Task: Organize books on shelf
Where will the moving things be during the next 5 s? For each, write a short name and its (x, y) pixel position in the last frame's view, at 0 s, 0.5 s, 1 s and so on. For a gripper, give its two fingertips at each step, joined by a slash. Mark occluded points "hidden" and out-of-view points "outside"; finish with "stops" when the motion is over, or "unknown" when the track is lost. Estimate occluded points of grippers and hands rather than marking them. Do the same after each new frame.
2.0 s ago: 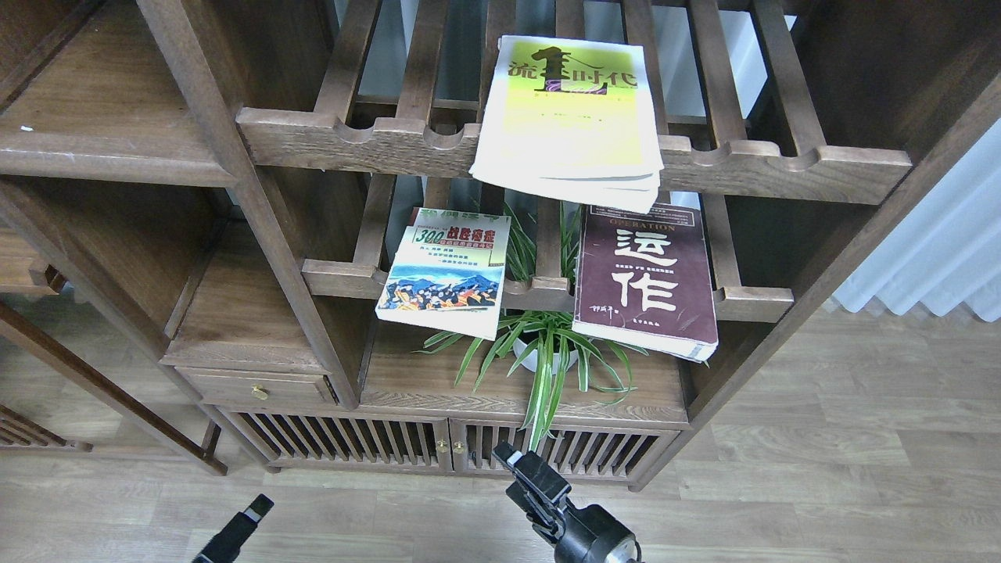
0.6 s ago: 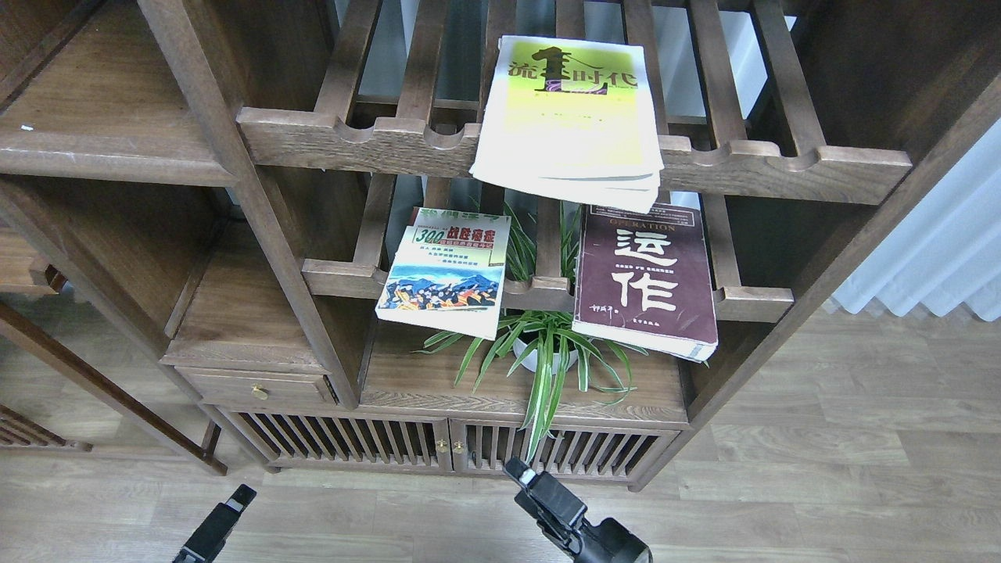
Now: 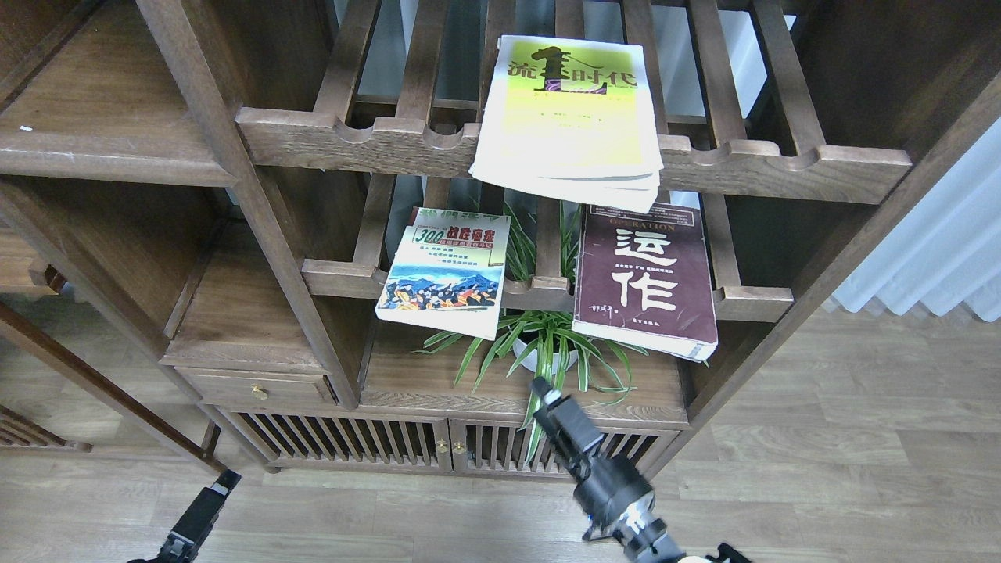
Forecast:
maroon book with white characters: (646, 278) (646, 278) (646, 278) (644, 283) (618, 353) (559, 461) (481, 523) (445, 548) (438, 551) (419, 542) (368, 516)
robot's left gripper: (206, 470)/(266, 506) (178, 473)/(239, 507) (165, 469)/(229, 500) (166, 472)/(229, 504) (200, 496)/(259, 532) (242, 514)/(298, 554) (317, 516)/(374, 550) (378, 526)/(418, 556) (396, 546)/(400, 549) (384, 548)/(388, 551) (338, 516)/(342, 519)
robot's right gripper: (562, 382)/(508, 420) (609, 317)/(552, 341) (628, 301)/(604, 306) (633, 325)/(631, 325) (598, 436)/(597, 436) (535, 512)/(533, 513) outside outside outside outside (505, 556)/outside

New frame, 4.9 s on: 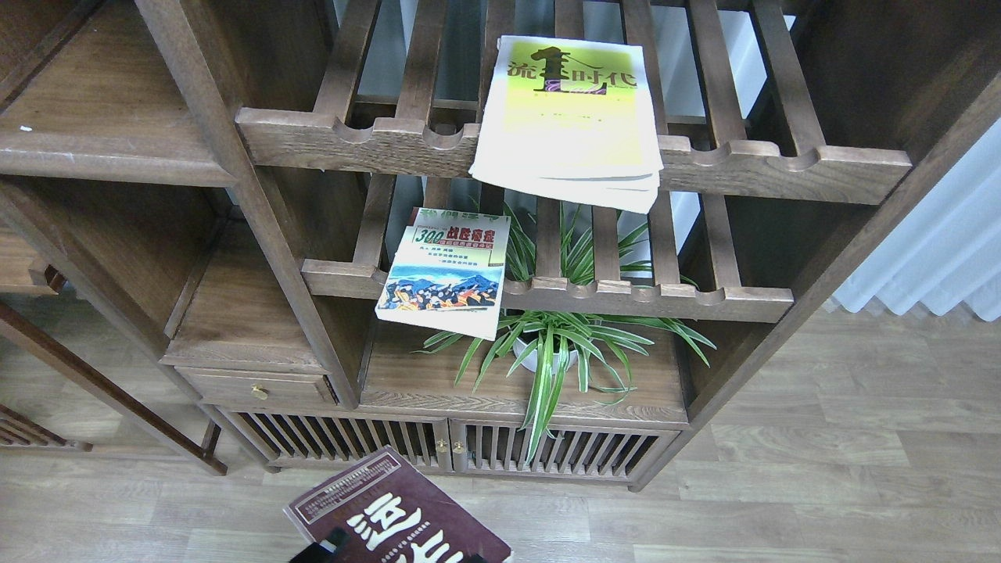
maroon book with white characters: (400, 533) (220, 435) (88, 341) (32, 248) (18, 162) (11, 90) (8, 44) (7, 3) (13, 6) (11, 5) (46, 5)
robot's left gripper: (351, 529)/(354, 532) (165, 453)/(170, 455) outside outside outside outside outside outside outside outside outside
robot's right gripper: (505, 556)/outside (518, 561)/outside (527, 559)/outside outside outside outside outside outside outside (531, 559)/outside (520, 549)/outside

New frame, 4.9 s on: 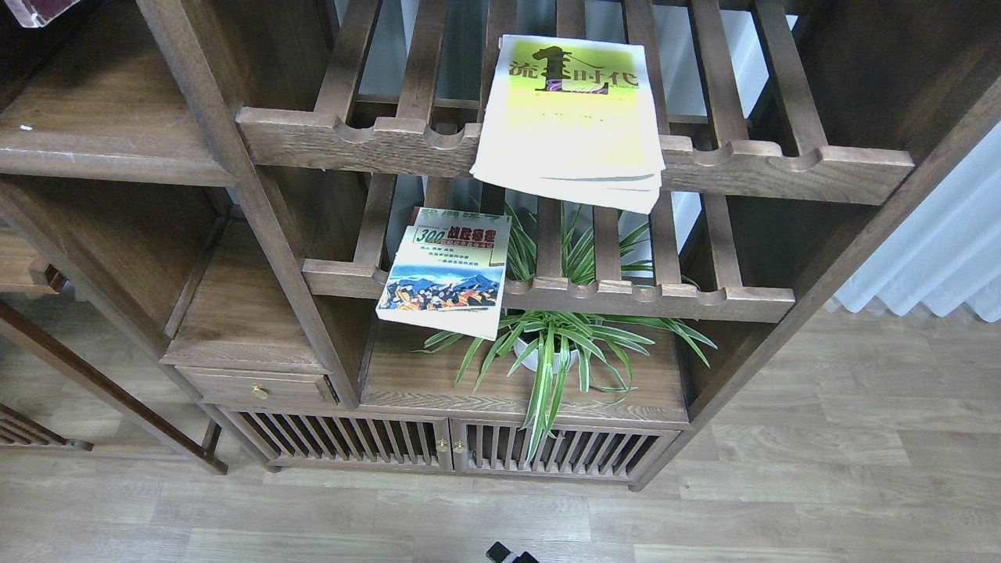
maroon book with white characters: (39, 5) (72, 8) (100, 17) (122, 35) (128, 51) (131, 57) (136, 58) (135, 59) (133, 61) (126, 61) (124, 61)
robot's right gripper: (522, 550)/outside (510, 536)/outside (512, 531)/outside (510, 524)/outside stops

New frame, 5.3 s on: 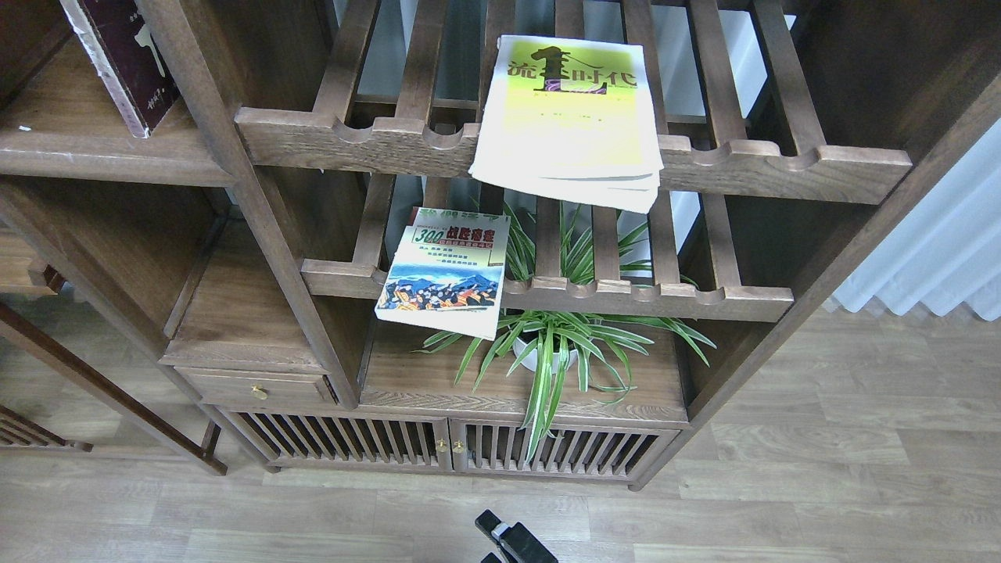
robot's left gripper: outside outside outside outside/(16, 186) outside/(72, 264) outside/(79, 289) outside/(82, 296) outside/(76, 301) outside/(81, 312) stops
robot's right gripper: (509, 520)/outside (513, 521)/outside (533, 499)/(479, 539) (560, 447)/(505, 483) (615, 386)/(554, 422) (630, 322)/(563, 364) (586, 246)/(509, 296) (542, 205)/(460, 255) (569, 172)/(488, 215) (574, 146)/(506, 179) (572, 137)/(548, 147)

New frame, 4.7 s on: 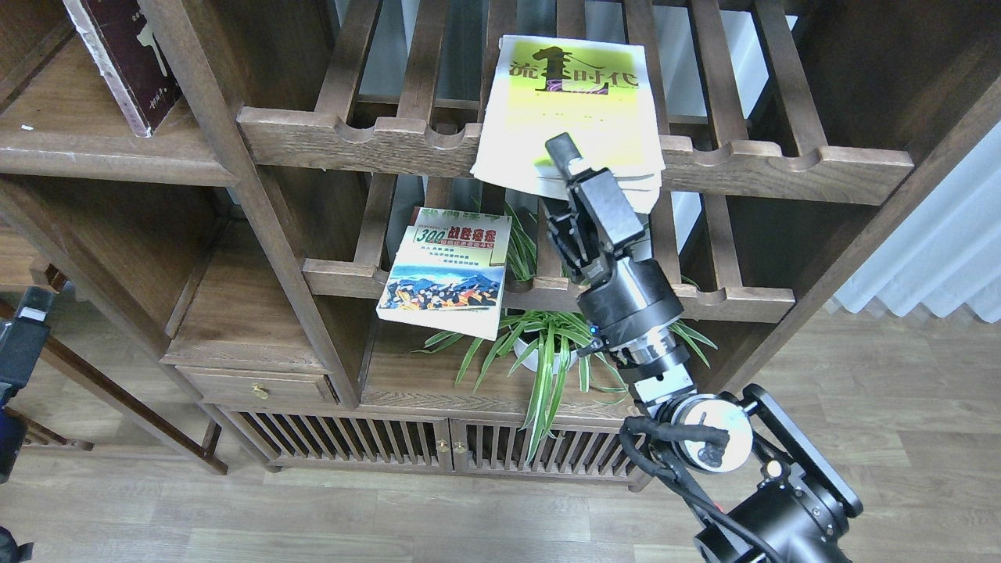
yellow and white book: (569, 120) (590, 143) (610, 166) (645, 279) (671, 373) (664, 453) (587, 447) (510, 441) (463, 441) (444, 457) (442, 459)
robot's left gripper: outside/(84, 314) outside/(81, 315) outside/(84, 315) (19, 281)/(111, 315) (38, 282)/(128, 317) (104, 295)/(182, 334) (211, 355)/(278, 391) (287, 395)/(347, 431) (330, 419)/(387, 456) (381, 421)/(428, 449) (407, 439)/(412, 443)
robot's right gripper: (580, 137)/(530, 159) (568, 142)/(565, 143) (598, 213)/(595, 214) (653, 370)/(650, 371) (685, 442)/(682, 443) (685, 485)/(681, 486) (607, 451)/(604, 453) (515, 458)/(512, 460) (465, 461)/(462, 464) (445, 491)/(442, 495) (456, 485)/(453, 488)

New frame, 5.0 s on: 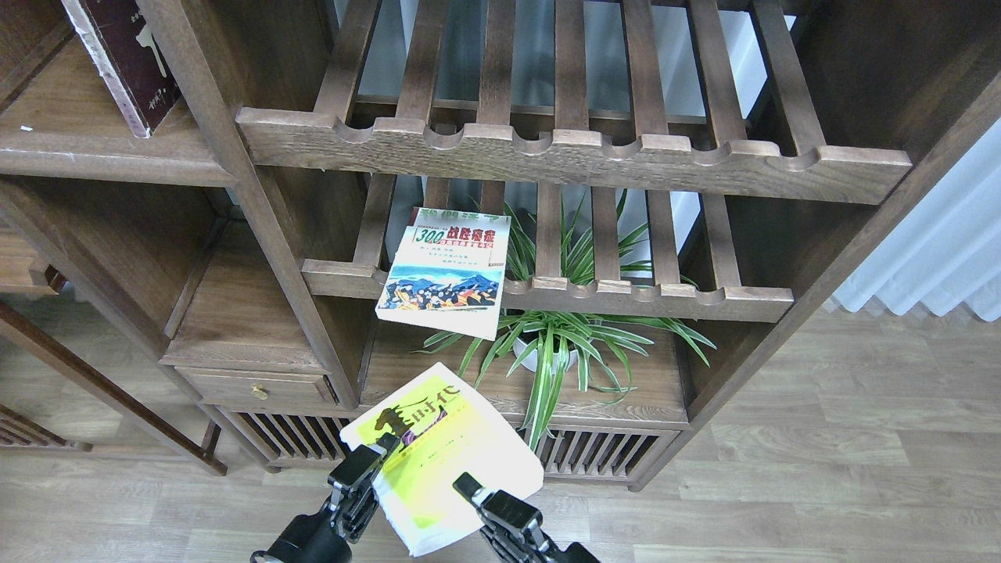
yellow and white book: (443, 458) (440, 461) (363, 455) (188, 411) (43, 303) (11, 213) (9, 163) hidden (13, 19) (21, 16) hidden
robot's left gripper: (407, 441)/(412, 444) (402, 453)/(407, 456) (350, 426)/(354, 429) (167, 396)/(172, 398) outside outside outside outside outside outside outside
robot's right gripper: (459, 482)/(455, 485) (476, 467)/(461, 482) (498, 446)/(448, 494) (503, 461)/(453, 508) (506, 470)/(458, 517) (507, 477)/(458, 525) (509, 478)/(461, 525) (510, 479)/(462, 526) (510, 480)/(462, 527) (512, 476)/(463, 522) (506, 449)/(457, 495)

